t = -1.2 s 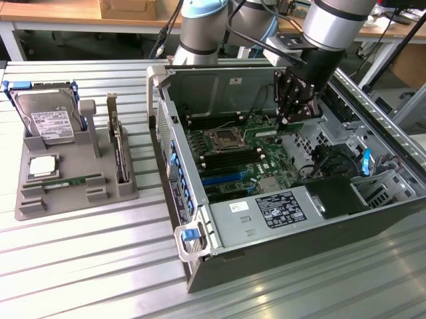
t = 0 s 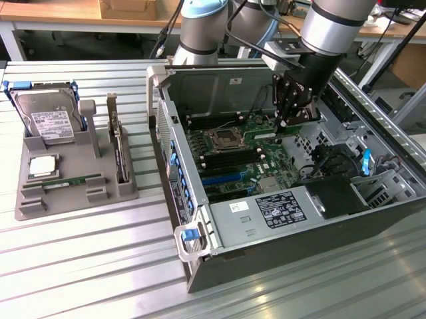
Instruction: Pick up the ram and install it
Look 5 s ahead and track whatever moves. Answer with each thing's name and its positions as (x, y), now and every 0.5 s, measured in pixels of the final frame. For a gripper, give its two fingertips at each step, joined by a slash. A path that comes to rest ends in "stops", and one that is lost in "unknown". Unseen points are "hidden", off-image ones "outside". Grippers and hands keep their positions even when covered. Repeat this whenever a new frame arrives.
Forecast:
green RAM stick: (272, 134) (272, 135) (271, 136) (270, 138) (270, 139) (269, 140) (268, 141) (267, 142) (267, 144) stops
gripper: (278, 130)/(278, 131) (277, 131)/(278, 132) (276, 132)/(277, 133) (276, 134)/(276, 135) (275, 135)/(275, 136) (274, 136)/(275, 137) (274, 138)/(274, 139) (273, 139)/(273, 140) (272, 140)/(273, 141) stops

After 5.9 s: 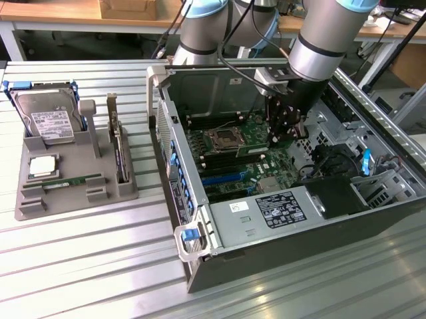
green RAM stick: (265, 148) (264, 149) (264, 150) (263, 151) (263, 152) (261, 153) (259, 155) (254, 154) (249, 153) (243, 153) (238, 155)
gripper: (270, 144)/(271, 145) (270, 145)/(270, 146) (269, 147)/(270, 147) (268, 148)/(269, 149) (268, 149)/(268, 150) (267, 150)/(268, 151) (263, 151)/(264, 152) (259, 151)/(259, 152) (254, 151)/(254, 152) (246, 149)/(247, 150) (242, 151)/(243, 151)

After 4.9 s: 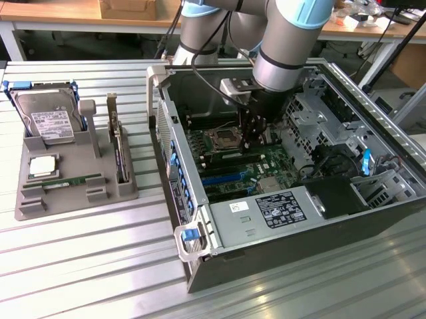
gripper: (243, 150)/(244, 151) (241, 152)/(241, 153) (240, 153)/(241, 154) (240, 154)/(240, 155) (240, 154)/(240, 155) (239, 153)/(241, 156) (242, 148)/(242, 150) (252, 148)/(252, 149) (271, 146)/(271, 146) (278, 144)/(278, 144) (281, 138)/(281, 138)

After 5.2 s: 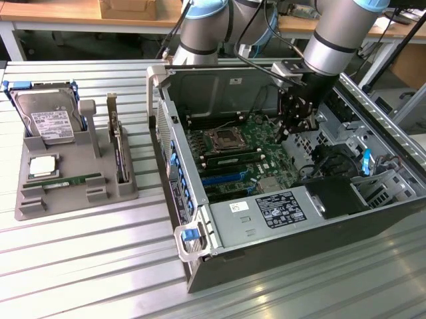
gripper: (281, 138)/(281, 138) (279, 139)/(279, 139) (268, 144)/(268, 145) (262, 150)/(262, 150) (261, 152)/(261, 152) (263, 150)/(263, 150) (243, 152)/(243, 153) (222, 156)/(222, 156) (213, 159)/(213, 160) (213, 156)/(213, 156) (226, 154)/(226, 154)

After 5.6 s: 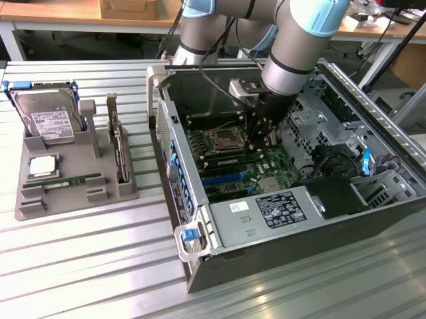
gripper: (247, 152)/(247, 152) (264, 149)/(265, 149) (273, 147)/(273, 147) (276, 141)/(276, 141) (281, 133)/(281, 133) (285, 132)/(285, 132) (288, 131)/(289, 131) stops

